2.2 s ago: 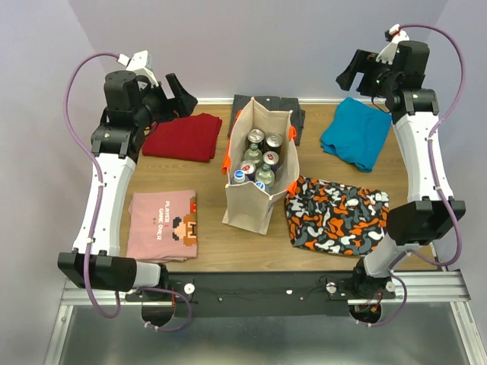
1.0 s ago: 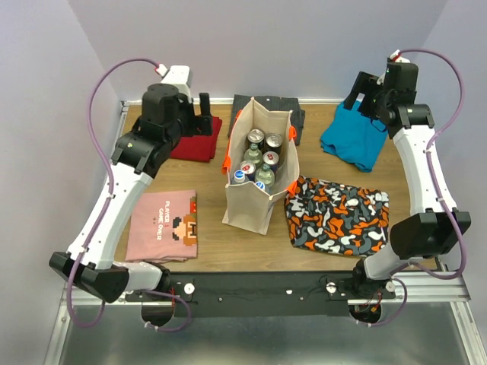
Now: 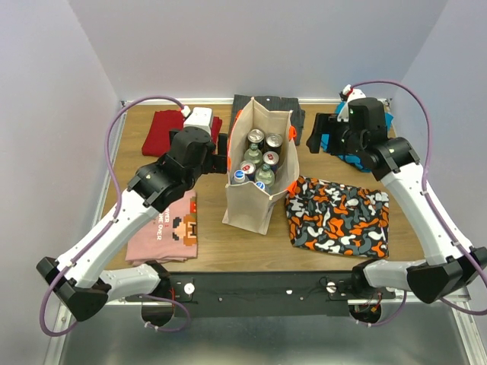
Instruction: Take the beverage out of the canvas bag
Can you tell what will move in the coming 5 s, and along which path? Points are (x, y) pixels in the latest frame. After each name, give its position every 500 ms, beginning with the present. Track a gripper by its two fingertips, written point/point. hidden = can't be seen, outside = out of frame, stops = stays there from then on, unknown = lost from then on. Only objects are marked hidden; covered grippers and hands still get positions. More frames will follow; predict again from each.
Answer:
robot's left gripper: (193, 151)/(223, 155) (198, 155)/(228, 159) (210, 157)/(239, 165) (215, 173)/(242, 183) (219, 180)/(244, 193) (215, 173)/(242, 184) (223, 168)/(250, 179) (221, 186)/(245, 198) (221, 189)/(244, 201) (220, 186)/(245, 199) (237, 160)/(262, 173)
robot's right gripper: (308, 142)/(335, 142) (287, 168)/(311, 163) (282, 187)/(306, 180) (281, 190)/(304, 183) (273, 192)/(296, 183) (260, 205)/(281, 192) (264, 206)/(287, 193) (267, 204)/(291, 191) (267, 202)/(291, 189) (267, 208)/(290, 195) (267, 208)/(290, 196)

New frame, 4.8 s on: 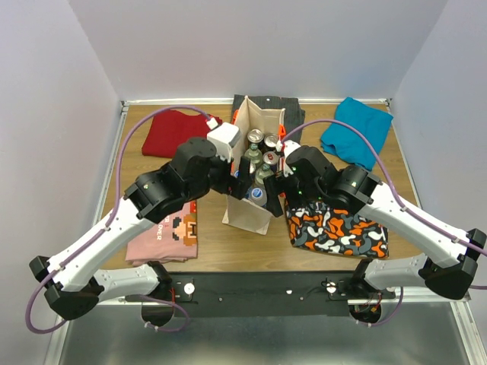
robot's left gripper: (227, 168)/(252, 181) (240, 172)/(264, 185) (248, 179)/(269, 191) (251, 181)/(270, 191) (250, 187)/(269, 197) (251, 190)/(270, 200) (257, 194)/(264, 198) (256, 193)/(264, 198) (257, 190)/(265, 195) (259, 186)/(267, 191) (263, 181)/(271, 187)
robot's right gripper: (267, 208)/(290, 196) (268, 207)/(292, 195) (271, 207)/(295, 195) (272, 206)/(296, 195) (280, 197)/(306, 187) (282, 194)/(309, 184) (283, 193)/(310, 183) (284, 192)/(311, 182) (292, 182)/(321, 175) (298, 177)/(328, 173) (301, 175)/(332, 171)

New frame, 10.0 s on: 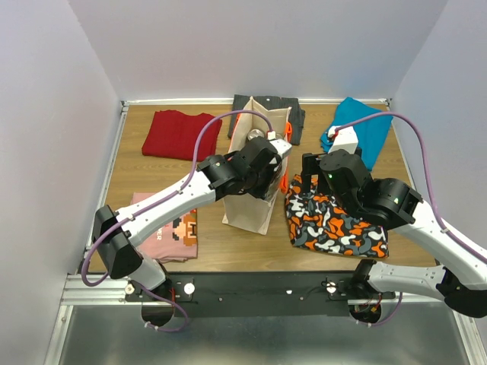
clear water bottle with blue label: hidden hidden (259, 198) (259, 198) hidden (259, 198) hidden (259, 198) (261, 194) (262, 189) (263, 186)
robot's left gripper: (267, 190)/(267, 190) (259, 181)/(276, 194) (261, 164)/(281, 175) (253, 181)/(273, 192) (250, 180)/(269, 189) (253, 181)/(271, 189) (251, 189)/(266, 197) (256, 188)/(263, 192) (257, 185)/(265, 189) (260, 177)/(268, 181) (260, 176)/(268, 180)
robot's right gripper: (302, 173)/(333, 169) (308, 162)/(340, 162) (287, 151)/(319, 151) (299, 147)/(331, 152) (316, 150)/(347, 159) stops

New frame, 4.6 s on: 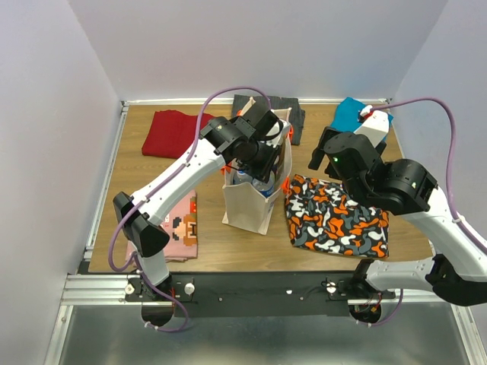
clear water bottle with blue label: (263, 189) (263, 186) (263, 183) (262, 180) (258, 176) (251, 163) (245, 151) (227, 134) (213, 129) (198, 137) (200, 148)
robot's left gripper: (260, 177)/(268, 181) (261, 174)/(269, 178) (263, 168)/(271, 172) (258, 160)/(266, 164) (248, 157)/(257, 161) (242, 137)/(252, 141) (236, 125)/(245, 129) (218, 103)/(229, 106) (201, 97)/(212, 100) (185, 108)/(194, 109) (191, 126)/(199, 127)
robot's right gripper: (315, 152)/(347, 160) (314, 152)/(346, 159) (314, 151)/(347, 157) (313, 162)/(343, 166) (305, 169)/(334, 170) (303, 171)/(332, 172) (301, 174)/(330, 174) stops

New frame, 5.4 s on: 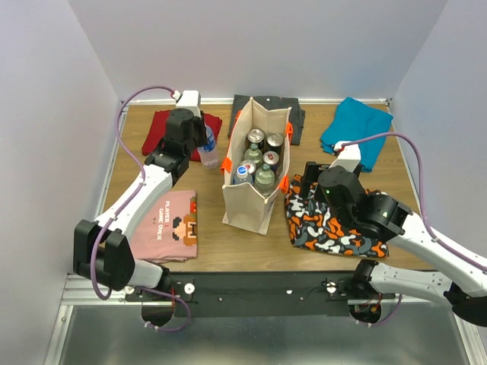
clear water bottle with blue label: (208, 146) (213, 148) (216, 148) (217, 149) (218, 149) (218, 149) (218, 149) hidden hidden hidden (218, 149)
robot's left gripper: (197, 127)/(204, 127) (203, 129)/(210, 129) (206, 129)/(213, 129) (204, 129)/(218, 129) (198, 125)/(219, 126) (201, 124)/(227, 130) (215, 150)/(241, 161) (221, 161)/(246, 173) (225, 156)/(250, 169) (248, 162)/(271, 177) (247, 163)/(270, 176)
robot's right gripper: (302, 178)/(331, 179) (303, 178)/(332, 179) (303, 178)/(332, 179) (303, 178)/(332, 178) (301, 175)/(331, 175) (283, 172)/(311, 169) (270, 178)/(297, 172) (270, 192)/(295, 183) (266, 204)/(289, 192) (270, 204)/(292, 192) (273, 202)/(296, 190)

